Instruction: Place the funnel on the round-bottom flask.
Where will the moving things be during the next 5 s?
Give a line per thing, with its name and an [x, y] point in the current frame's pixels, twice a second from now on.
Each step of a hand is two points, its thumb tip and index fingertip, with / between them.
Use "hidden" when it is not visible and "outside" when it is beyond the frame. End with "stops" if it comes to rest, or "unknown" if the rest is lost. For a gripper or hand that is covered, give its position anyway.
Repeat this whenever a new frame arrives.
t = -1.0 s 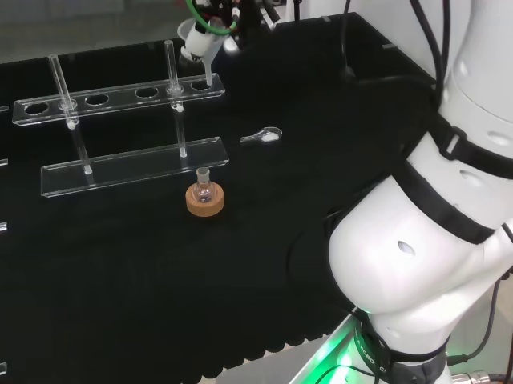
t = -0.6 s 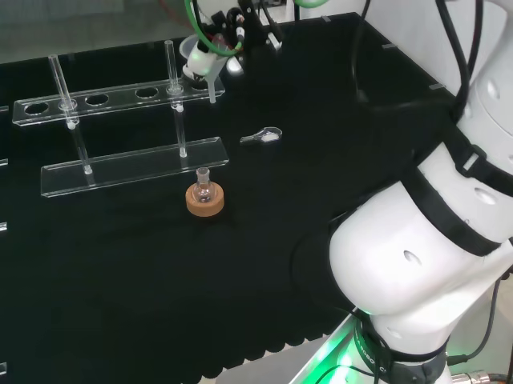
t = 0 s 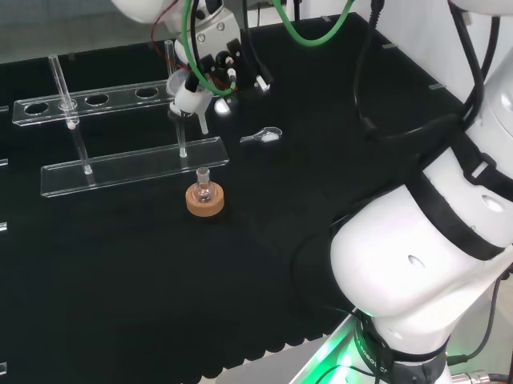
translucent plastic funnel: [194, 96] [192, 106] [193, 124] [195, 130] [196, 136] [198, 137] [198, 140] [197, 145] [203, 147] [206, 149] [207, 152]
five-fingered robot hand: [177, 114]/[190, 85] [176, 126]/[188, 94] [178, 142]/[188, 111] [181, 148]/[190, 117] [184, 154]/[192, 123] [185, 155]/[195, 124] [185, 157]/[194, 127] [185, 162]/[194, 132] [191, 164]/[200, 134] [196, 166]/[203, 136] [198, 169]/[204, 139]

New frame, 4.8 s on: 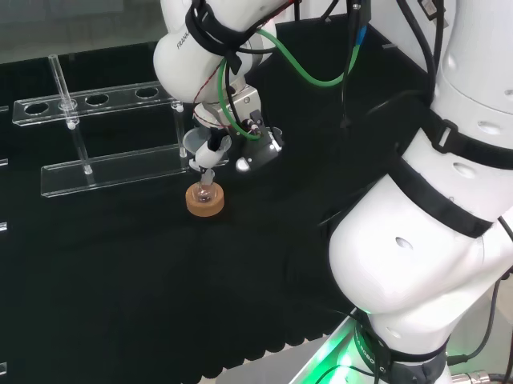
translucent plastic funnel: [207, 151] [208, 153] [205, 155] [202, 156] [201, 157] [199, 158] [199, 158] [198, 158] [199, 159] [199, 159] [203, 160]
five-fingered robot hand: [197, 168]/[204, 138] [198, 170]/[204, 140] [194, 171]/[201, 141] [191, 173]/[199, 143] [188, 174]/[196, 144] [186, 174]/[195, 144] [185, 174]/[194, 144] [184, 174]/[193, 144] [184, 175]/[193, 145] [184, 174]/[192, 144] [182, 175]/[190, 139]

